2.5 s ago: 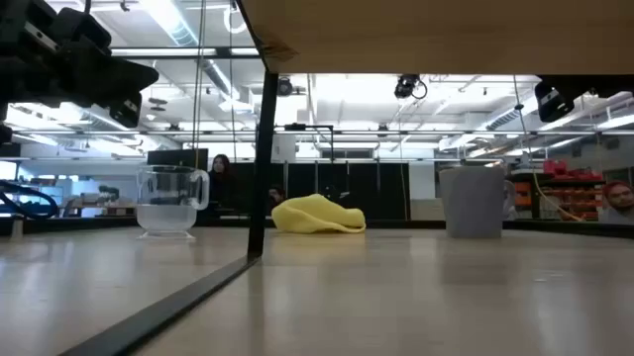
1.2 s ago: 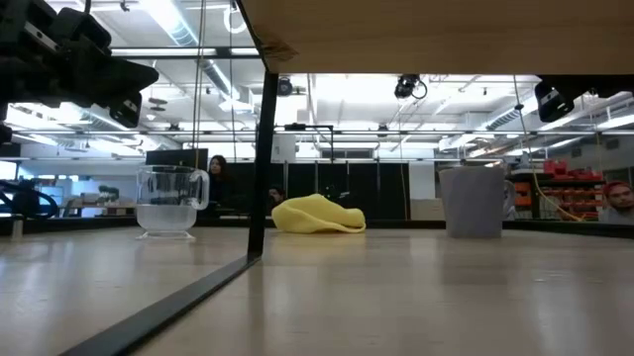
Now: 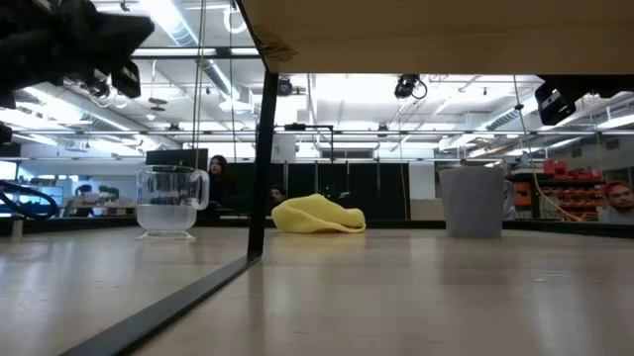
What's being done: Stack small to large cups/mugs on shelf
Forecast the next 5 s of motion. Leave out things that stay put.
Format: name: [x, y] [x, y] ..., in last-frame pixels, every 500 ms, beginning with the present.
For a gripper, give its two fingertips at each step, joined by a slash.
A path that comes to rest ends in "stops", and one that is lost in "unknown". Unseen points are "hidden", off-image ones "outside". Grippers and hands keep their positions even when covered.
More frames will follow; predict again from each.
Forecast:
clear glass mug: [170, 202] [170, 202] [170, 202] [170, 202] [170, 202] [170, 202] [170, 202] [170, 189] [201, 116] [238, 2] hidden
robot's left gripper: [152, 27]/[149, 23] outside [162, 81]/[163, 80] [143, 155]/[150, 153] [164, 164]/[174, 156] [157, 165]/[166, 156] [147, 193]/[156, 188] [156, 191]/[156, 191] [202, 116]/[203, 116] outside outside

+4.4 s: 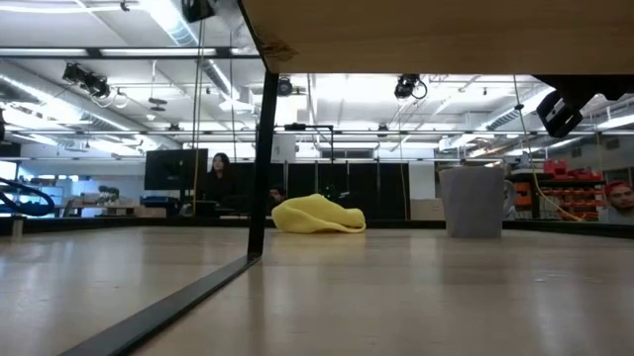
robot's left gripper: [241, 11]/[241, 11] outside outside outside outside outside outside outside [269, 19]/[271, 7] [205, 98]/[207, 95] [166, 156]/[172, 154]
robot's right gripper: [523, 61]/[516, 71] [523, 62]/[516, 72] [522, 63]/[516, 73] [522, 68]/[516, 78] [522, 72]/[515, 81] [521, 79]/[515, 88] [518, 37]/[512, 48] outside outside outside outside

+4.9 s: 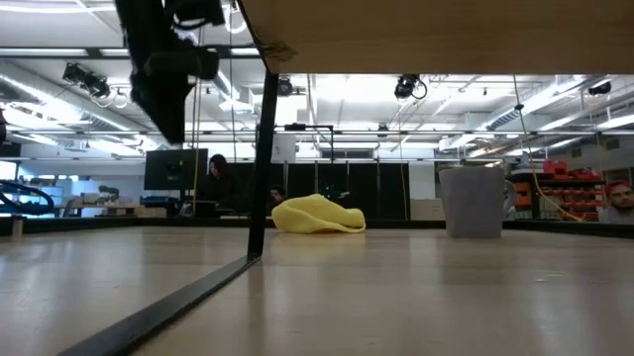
robot's left gripper: [174, 144]/[180, 142] [171, 172]/[177, 170] [179, 170]/[185, 168] [181, 170]/[187, 167] [182, 170]/[187, 167] [181, 170]/[187, 167] [182, 170]/[187, 167] [181, 170]/[186, 167] [181, 170]/[185, 168] [183, 169]/[186, 167] [188, 167]/[191, 166]

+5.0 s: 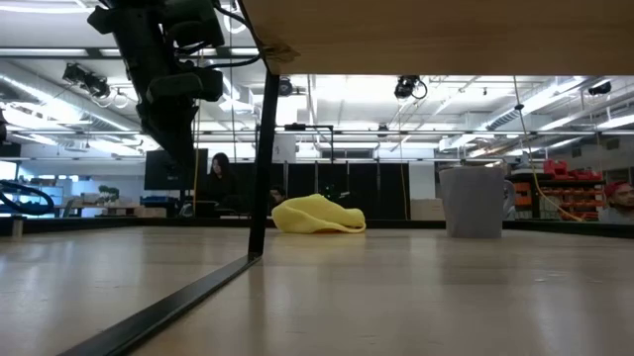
robot's left gripper: [188, 167]/[191, 166] [193, 166]/[195, 164] [194, 165]/[197, 163] [194, 165]/[197, 163] [194, 165]/[197, 163] [196, 165]/[199, 163] [196, 165]/[199, 163] [196, 165]/[199, 163] [196, 165]/[199, 163] [196, 165]/[199, 163] [103, 174]/[104, 171]

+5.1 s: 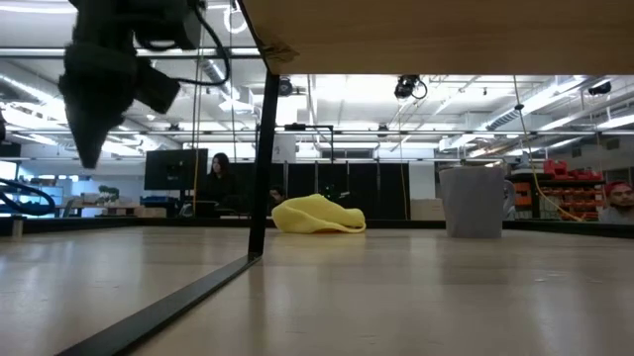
robot's left gripper: [89, 166]/[89, 163] [22, 89]/[18, 80] outside outside outside outside outside outside outside outside outside
robot's right gripper: outside outside [546, 12]/[550, 22] stops

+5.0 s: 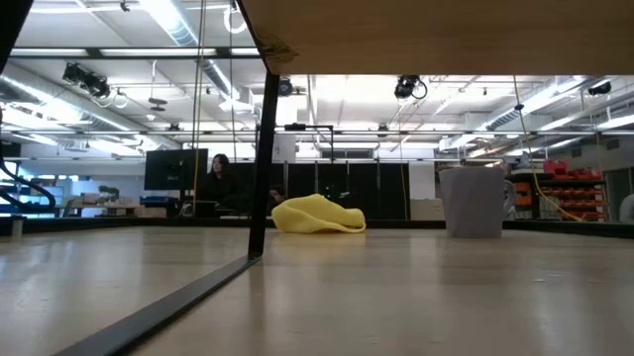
robot's left gripper: outside outside outside outside outside outside [203, 79]/[203, 77] [160, 141]/[160, 140] [165, 157]/[166, 157] [170, 156]/[171, 155] [173, 155]/[173, 155]
robot's right gripper: [547, 12]/[548, 21] [547, 12]/[548, 21] [547, 12]/[548, 21] [546, 12]/[548, 21] [541, 1]/[542, 13] outside outside outside outside outside outside

